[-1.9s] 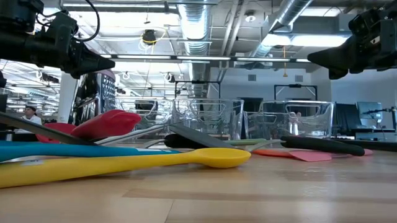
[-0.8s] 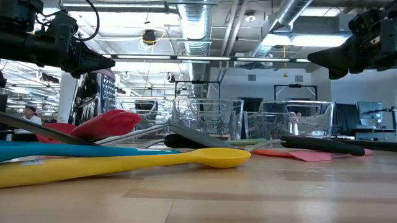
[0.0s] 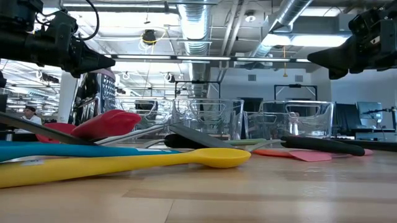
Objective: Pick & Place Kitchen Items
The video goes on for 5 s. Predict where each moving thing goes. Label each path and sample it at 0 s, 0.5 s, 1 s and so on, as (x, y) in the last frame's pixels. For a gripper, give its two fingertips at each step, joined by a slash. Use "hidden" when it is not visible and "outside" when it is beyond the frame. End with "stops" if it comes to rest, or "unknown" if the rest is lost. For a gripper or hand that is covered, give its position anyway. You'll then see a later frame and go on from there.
robot's left gripper: (115, 64)/(115, 64) (116, 58)/(116, 58) (115, 56)/(115, 56) (115, 56)/(115, 56) (116, 66)/(116, 65) (119, 64)/(119, 64) (118, 57)/(118, 57) (117, 53)/(117, 53) stops
robot's right gripper: (308, 58)/(308, 58) (308, 55)/(308, 55) (306, 46)/(306, 46) (285, 41)/(285, 41) (255, 54)/(255, 54) (238, 49)/(238, 49) (216, 56)/(216, 56) (209, 80)/(209, 80) (217, 95)/(214, 89) (213, 110)/(207, 98) (217, 142)/(211, 130)

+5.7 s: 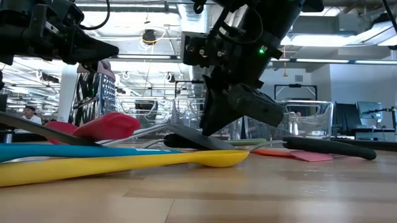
teal-handled knife: (158, 130) (158, 127) (162, 113) (166, 90) (170, 58) (191, 11) (214, 26) (237, 46) (230, 77) (223, 108) (220, 122)
robot's right gripper: (205, 133)/(203, 127) (204, 128)/(204, 127) (210, 115)/(210, 115) (211, 81)/(211, 81) (216, 59)/(216, 59) (233, 12)/(233, 12) (271, 14)/(271, 14) (257, 52)/(257, 52) (236, 98)/(236, 98) (225, 114)/(225, 114) (225, 121)/(225, 121)

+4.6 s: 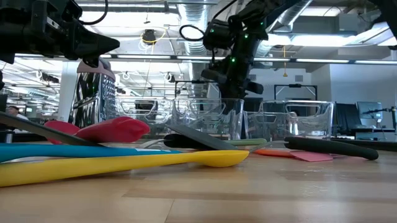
teal-handled knife: (222, 115) (219, 124) (217, 129) stops
robot's right gripper: (224, 115)/(224, 115) (225, 121)/(225, 121) (224, 121)/(224, 121) (219, 119)/(223, 120) (211, 95)/(211, 95) (224, 85)/(224, 85) (226, 7)/(226, 7) outside (272, 21)/(272, 21) (259, 93)/(259, 93) (248, 113)/(248, 113)

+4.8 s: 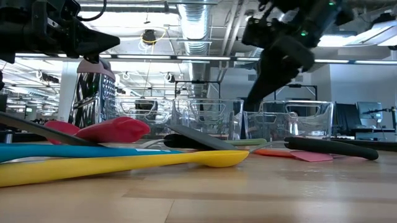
robot's right gripper: (245, 104)/(245, 104) (248, 128)/(247, 129) (244, 121)/(242, 122) (242, 121)/(241, 124) (242, 133)/(242, 135) (240, 112)/(241, 116) (238, 105)/(239, 107) (236, 103)/(236, 103) (259, 142)/(259, 141) (249, 127)/(248, 124) (245, 135)/(242, 129)

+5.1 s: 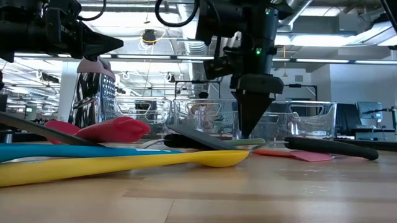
light green handled utensil: (236, 142) (236, 142) (235, 142) (232, 127) (227, 102) (222, 79) (220, 77) (222, 102) (226, 113) (226, 114) (223, 126)
robot's right gripper: (244, 135)/(242, 130) (245, 137)/(242, 132) (252, 150)/(249, 145) (247, 148)/(246, 146) (247, 134)/(247, 133) (222, 72)/(224, 74) (226, 80)/(229, 82) (223, 104)/(227, 106) (229, 117)/(234, 118) (230, 117)/(234, 118) (214, 110)/(226, 115)

